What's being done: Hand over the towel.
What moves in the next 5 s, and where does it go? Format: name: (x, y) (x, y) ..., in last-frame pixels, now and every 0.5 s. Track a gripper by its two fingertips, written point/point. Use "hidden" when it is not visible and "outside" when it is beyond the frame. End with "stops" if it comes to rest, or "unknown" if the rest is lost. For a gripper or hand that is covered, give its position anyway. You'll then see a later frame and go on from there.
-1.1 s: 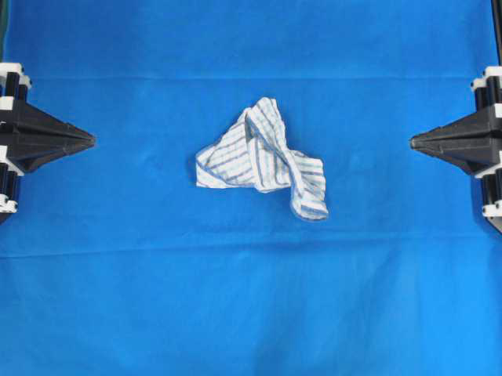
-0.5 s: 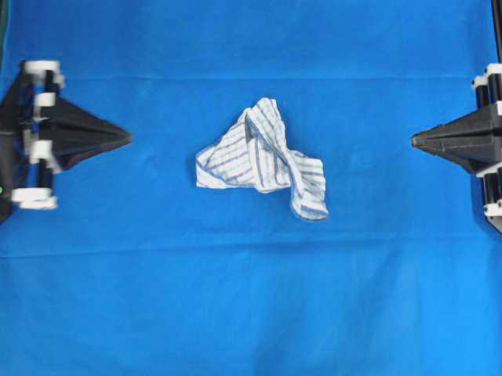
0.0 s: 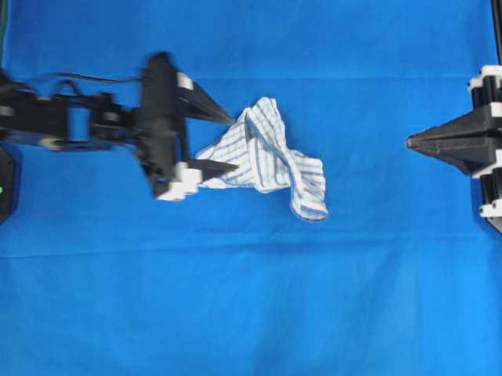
white towel with blue stripes: (264, 158) (265, 159) (267, 155) (268, 145) (266, 148) (265, 151) (264, 152) (264, 149) (265, 145) (281, 141) (325, 139)
left gripper: (235, 121)/(238, 167) (241, 149)/(245, 178) (238, 150)/(241, 169) (234, 128)/(239, 149) (229, 128)/(235, 152) (228, 131)/(235, 156) (230, 131)/(235, 158) (234, 129)/(237, 163) (238, 127)/(239, 167) (227, 121)/(227, 170) (188, 111)/(187, 167)
right gripper: (406, 140)/(406, 145) (398, 144)/(398, 149) (395, 146)/(395, 150) (395, 146)/(395, 150) (390, 145)/(390, 153) (357, 138)/(358, 167) (291, 130)/(291, 176) (282, 133)/(281, 166) (272, 137)/(272, 156) (286, 139)/(286, 148) (333, 137)/(333, 146)

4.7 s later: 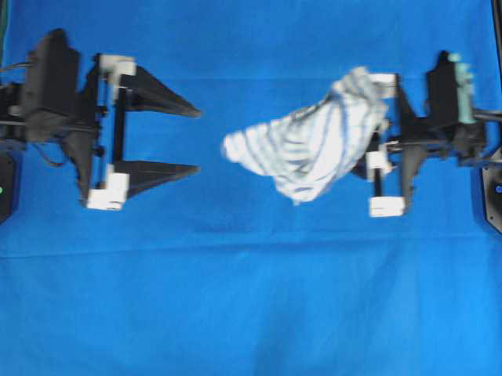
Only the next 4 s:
white towel with blue stripes: (313, 139) (335, 139) (292, 139) (274, 141) (269, 143) (265, 140) stops
left gripper: (200, 114)/(199, 169) (178, 109)/(177, 166) (176, 108)/(175, 165) (176, 110)/(175, 166) (176, 110)/(175, 166) (176, 110)/(174, 166) (175, 110)/(174, 165) (155, 107)/(154, 163) (100, 105)/(96, 162)
right gripper: (326, 138)/(326, 146) (338, 136)/(338, 145) (287, 140)/(285, 148) (266, 142)/(264, 150) (269, 133)/(265, 159) (303, 98)/(298, 138) (337, 77)/(333, 120) (372, 79)/(368, 123) (428, 74)/(425, 119)

